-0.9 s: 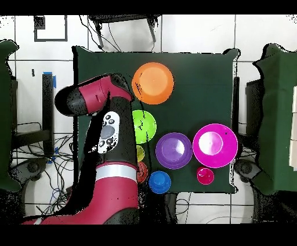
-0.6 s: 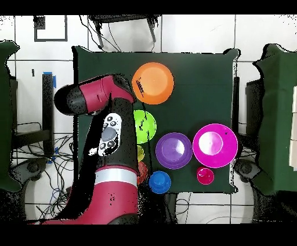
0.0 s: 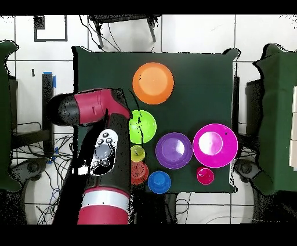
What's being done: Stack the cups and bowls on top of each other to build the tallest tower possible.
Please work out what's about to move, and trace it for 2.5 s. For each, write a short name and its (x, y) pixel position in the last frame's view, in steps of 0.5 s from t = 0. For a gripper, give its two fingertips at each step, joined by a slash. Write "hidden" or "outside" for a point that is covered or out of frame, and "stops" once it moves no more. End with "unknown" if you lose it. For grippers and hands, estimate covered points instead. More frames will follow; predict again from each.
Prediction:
gripper: (103, 104)/(111, 109) (98, 122)/(106, 127) (107, 135)/(115, 141) (121, 143)/(128, 148) (132, 138)/(139, 143) (136, 134)/(143, 140)

